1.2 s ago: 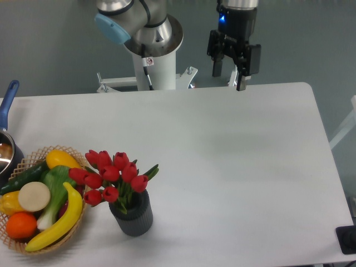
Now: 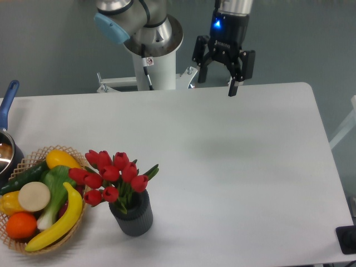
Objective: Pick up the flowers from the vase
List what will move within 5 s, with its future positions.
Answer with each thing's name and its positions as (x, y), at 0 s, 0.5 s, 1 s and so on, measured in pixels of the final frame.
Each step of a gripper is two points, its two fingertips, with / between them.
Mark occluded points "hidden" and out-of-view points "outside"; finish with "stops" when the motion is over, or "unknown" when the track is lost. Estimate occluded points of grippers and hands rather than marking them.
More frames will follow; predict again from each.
gripper: (230, 95)/(202, 83) (219, 107)/(189, 95) (187, 144)/(163, 125) (167, 155)/(143, 132) (159, 166)/(136, 141) (156, 182)/(135, 155) (155, 190)/(132, 162) (146, 194)/(124, 166) (140, 199)/(120, 171) (133, 207)/(114, 178) (127, 208)/(110, 179)

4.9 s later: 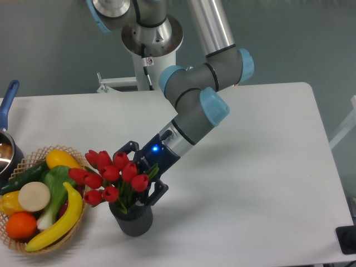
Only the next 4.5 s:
red tulip bouquet: (113, 180) (110, 180) (110, 181) (113, 176) (117, 168) (119, 160) (116, 145) (128, 130) (154, 120) (167, 117)
gripper: (128, 208)/(110, 179) (121, 204)/(109, 185) (121, 202)/(111, 186) (124, 197)/(113, 181) (127, 193)/(114, 176) (129, 187)/(114, 170) (122, 172)/(106, 154) (122, 162)/(104, 143) (159, 155)/(137, 136) (173, 153)/(150, 135)

